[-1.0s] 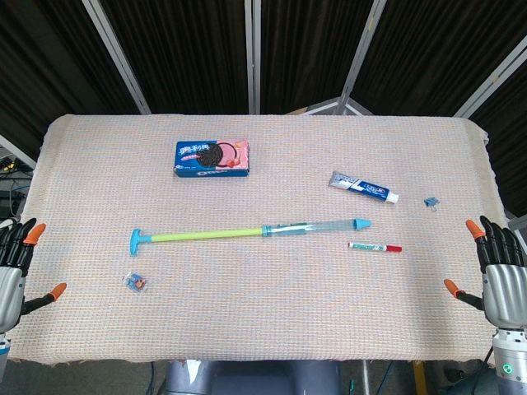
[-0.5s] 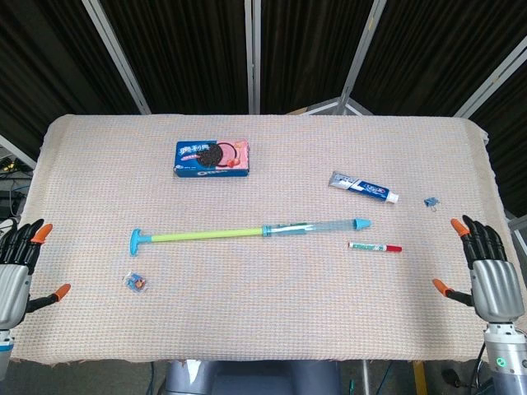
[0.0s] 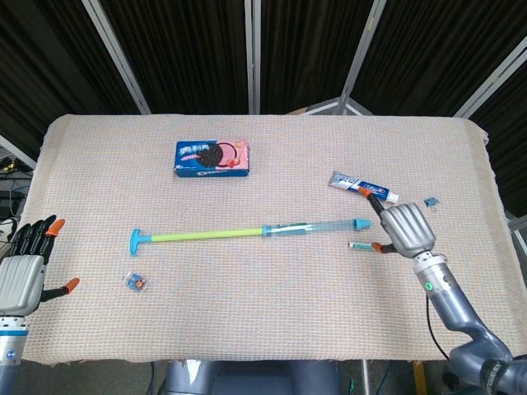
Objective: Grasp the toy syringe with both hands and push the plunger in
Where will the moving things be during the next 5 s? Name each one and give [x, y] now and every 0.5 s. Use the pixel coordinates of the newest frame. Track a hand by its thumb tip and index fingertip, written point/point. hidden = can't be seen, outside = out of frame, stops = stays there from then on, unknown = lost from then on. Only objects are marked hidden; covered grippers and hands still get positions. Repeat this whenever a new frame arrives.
left robot hand: [78, 280]/[63, 221] [79, 278]/[65, 221] [81, 279]/[68, 221] [83, 279]/[70, 221] [86, 278]/[75, 221] [117, 260]/[120, 221] [141, 247]/[145, 228] [147, 249]/[149, 235] [146, 250]/[148, 239] [147, 249]/[149, 239] [148, 243]/[151, 233]
right robot hand: [372, 244]/[359, 189] [333, 240]/[323, 213] [331, 232]/[323, 217] [334, 232]/[327, 219] [335, 234]/[330, 222] [338, 239]/[333, 227] stops

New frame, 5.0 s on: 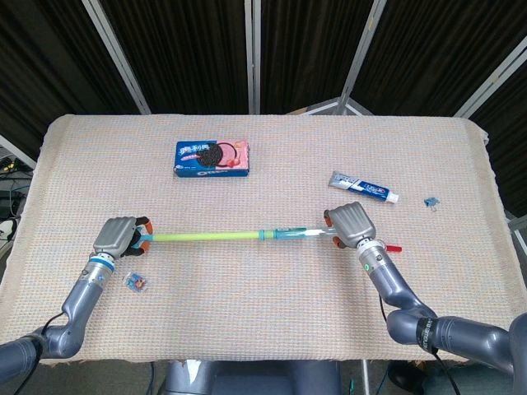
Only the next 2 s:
blue and green toy syringe: [251, 235] [257, 229] [263, 228] [270, 228] [270, 227]
left robot hand: [148, 243]/[151, 233] [167, 235]/[170, 225] [187, 234]/[190, 225] [205, 234]/[208, 225] [212, 239]/[214, 226]
right robot hand: [333, 238]/[329, 226] [326, 234]/[321, 221] [317, 234]/[312, 221] [309, 234]/[304, 222] [306, 233]/[300, 220]

